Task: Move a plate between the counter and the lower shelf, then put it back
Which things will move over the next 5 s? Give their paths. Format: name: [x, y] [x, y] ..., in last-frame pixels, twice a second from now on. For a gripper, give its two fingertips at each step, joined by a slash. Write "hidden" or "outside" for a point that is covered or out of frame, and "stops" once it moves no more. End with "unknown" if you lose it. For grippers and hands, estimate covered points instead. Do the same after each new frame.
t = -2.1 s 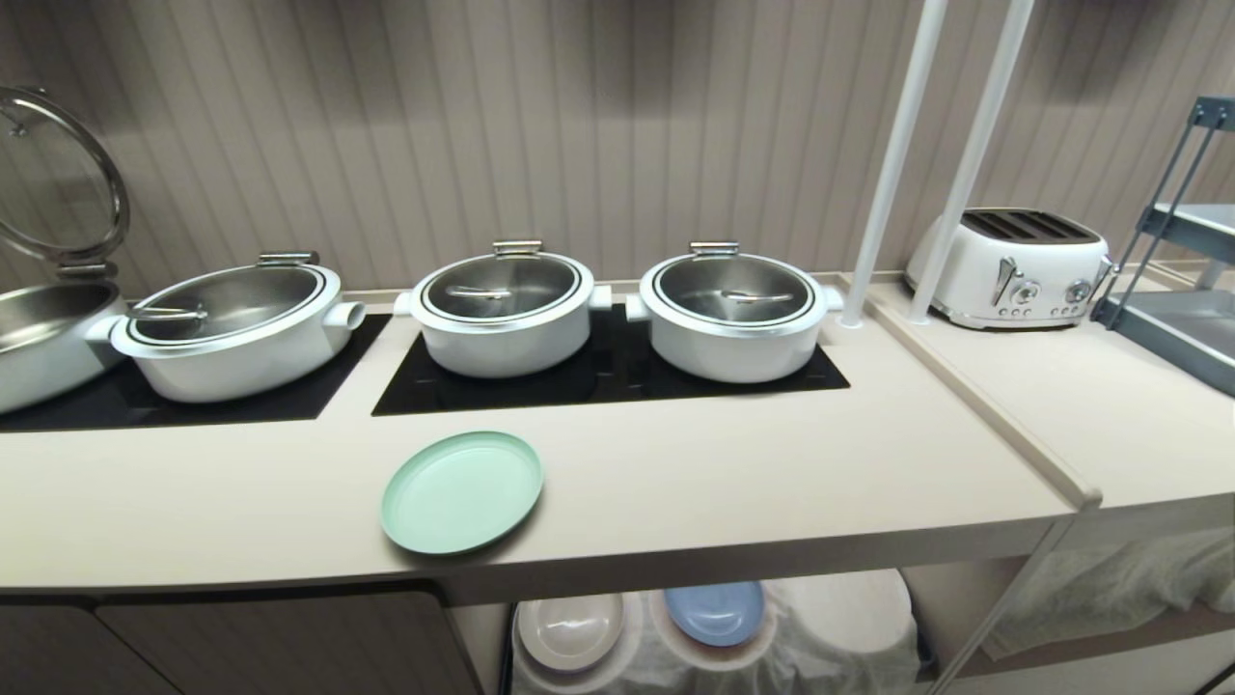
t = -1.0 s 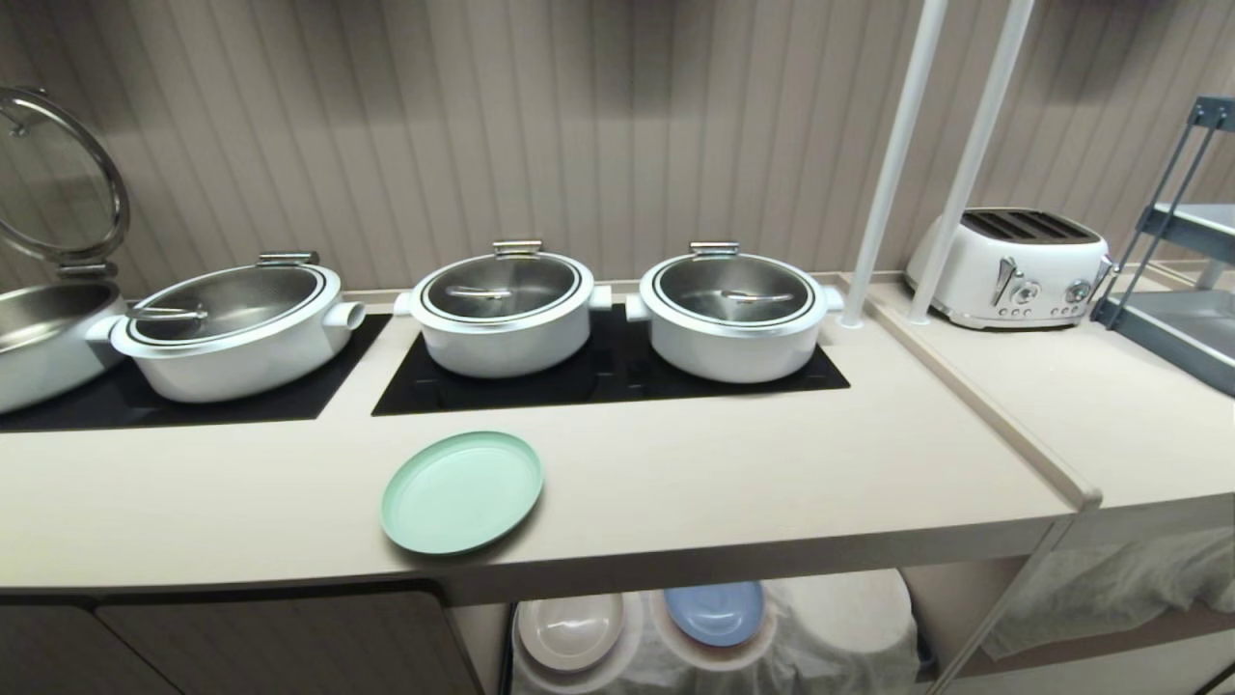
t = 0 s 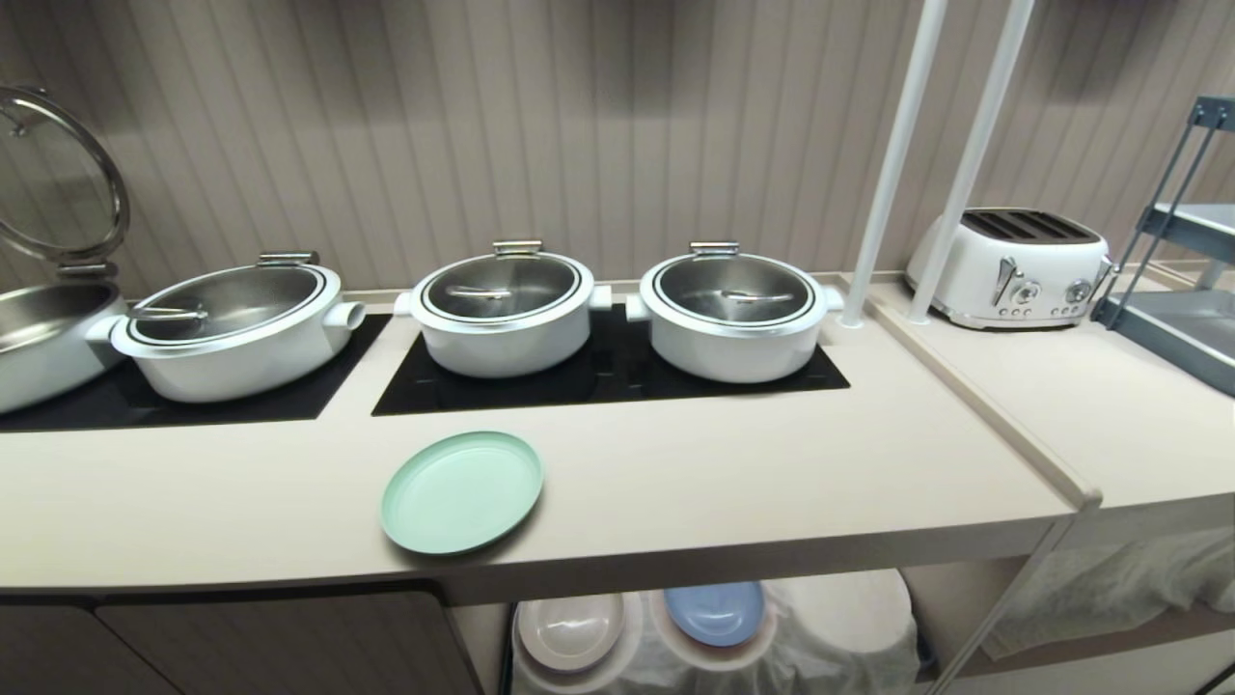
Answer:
robot's left gripper: outside outside [144, 591]/[148, 591] [244, 548]/[248, 547] [343, 483]/[346, 482] [374, 473]/[376, 473] [385, 480]/[390, 479] [363, 488]/[417, 472] [349, 488]/[422, 468] [356, 492]/[433, 472] [356, 494]/[434, 474]

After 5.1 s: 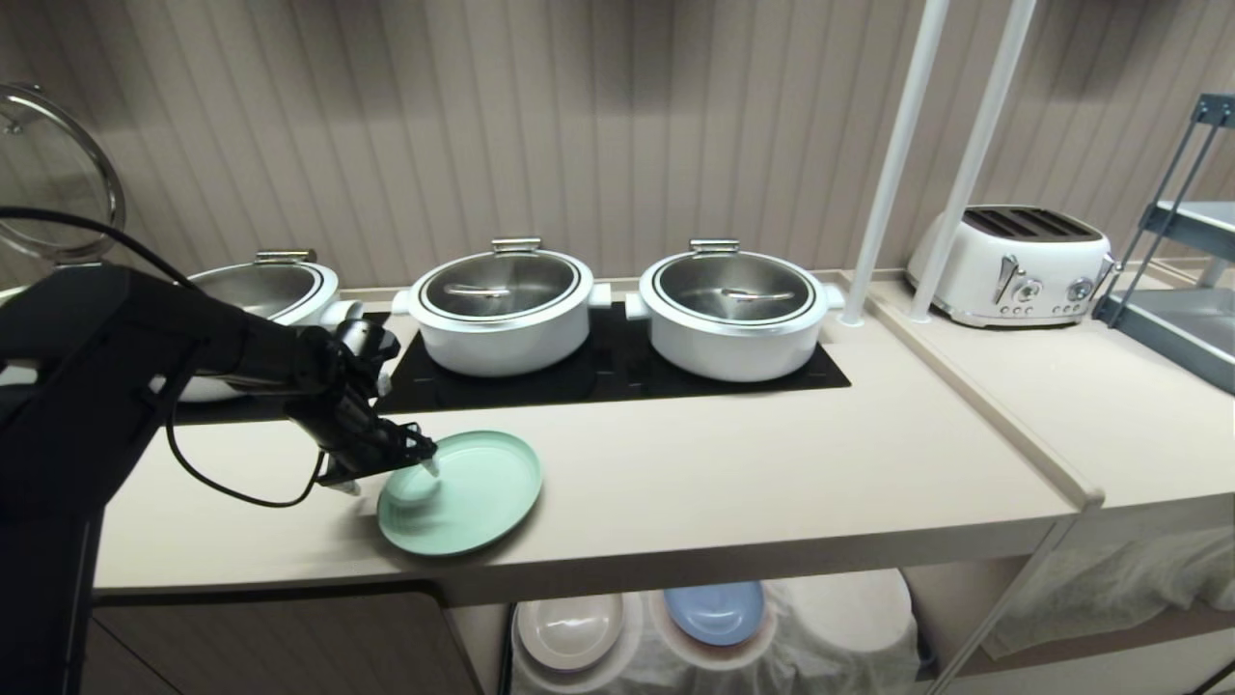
mint green plate: [461, 492] [461, 492] [461, 492] [468, 470] [464, 477] [456, 501] [435, 536] [415, 561] [410, 581] [392, 629] [387, 654]
robot's left gripper: [356, 493]/[435, 473] [357, 496]/[436, 476] [375, 492]/[419, 481] [392, 486]/[396, 485] [386, 492]/[390, 491] [373, 517]/[378, 515] [343, 549]/[347, 547] [319, 578]/[325, 575] [310, 600]/[315, 598] [280, 660]/[286, 657] outside

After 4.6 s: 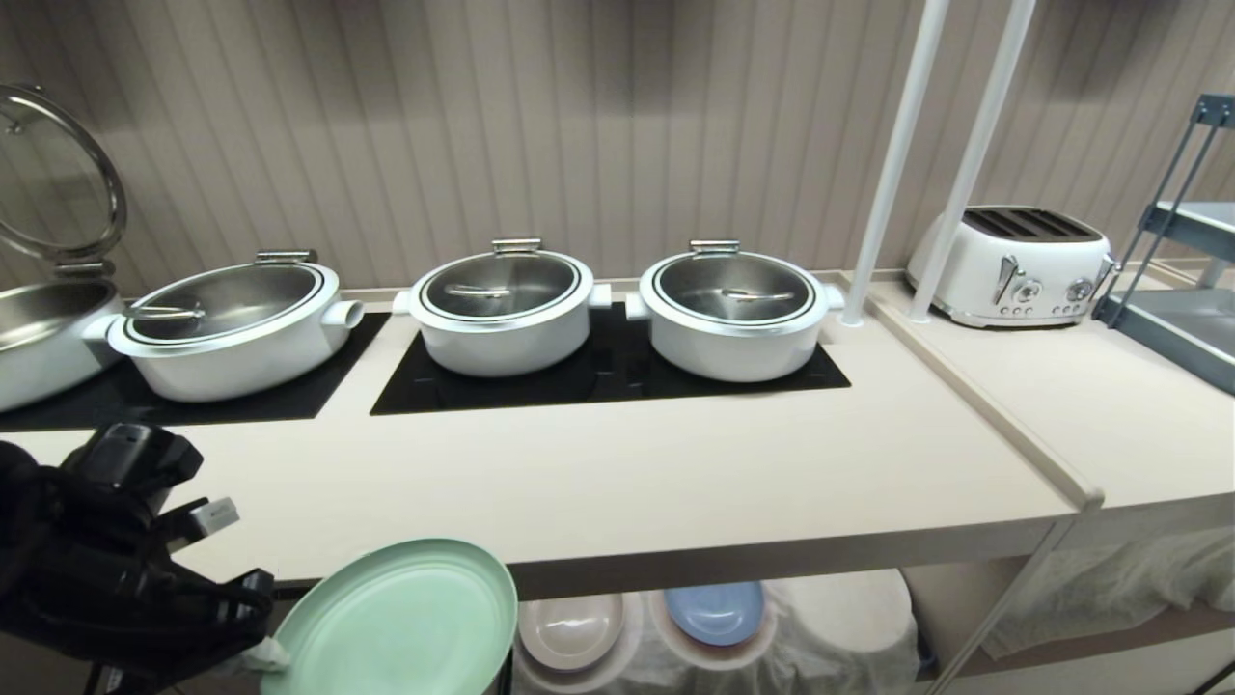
mint green plate: [388, 639] [387, 658] [387, 677] [386, 693] stops
robot's left gripper: [276, 669]/[282, 666] outside outside outside outside outside outside outside outside outside outside

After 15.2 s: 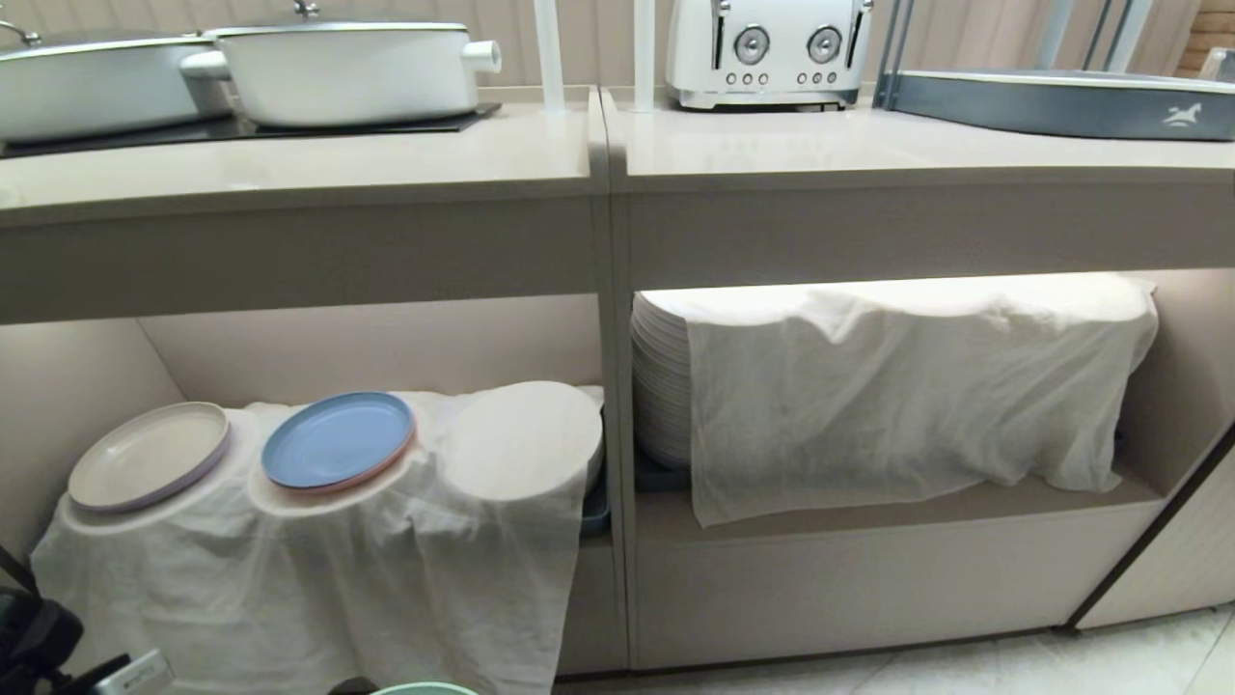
mint green plate: [396, 693] [396, 693] [396, 693] [411, 633] [426, 572] [457, 499] [483, 464] [502, 464] [505, 453] [508, 442] [511, 436]
robot's left gripper: outside outside outside outside [316, 618]/[320, 615] [369, 549]/[373, 545] [414, 515]/[417, 511] [435, 511]/[439, 507] [446, 490]/[448, 486] [452, 485]/[454, 481] [458, 480]/[460, 477]

